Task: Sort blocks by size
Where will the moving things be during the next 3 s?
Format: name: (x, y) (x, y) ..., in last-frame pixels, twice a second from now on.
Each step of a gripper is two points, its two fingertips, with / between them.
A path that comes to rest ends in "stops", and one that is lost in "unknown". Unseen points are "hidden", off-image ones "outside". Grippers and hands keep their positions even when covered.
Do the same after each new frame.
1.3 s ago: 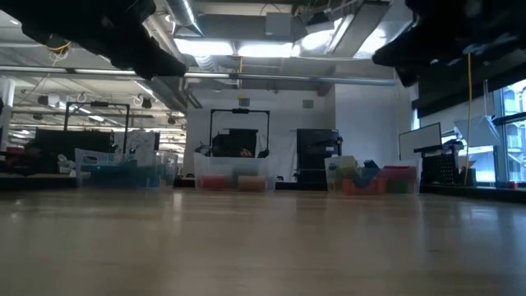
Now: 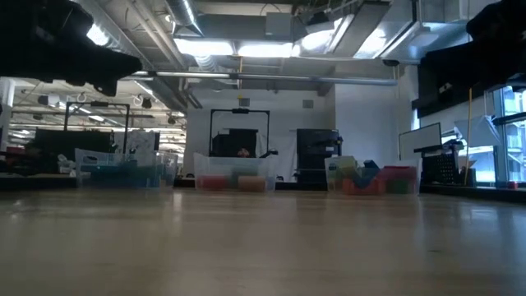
robot's right gripper: (425, 61)/(423, 63) (436, 62)/(433, 65) (439, 65)/(436, 67) (442, 60)/(439, 62) stops

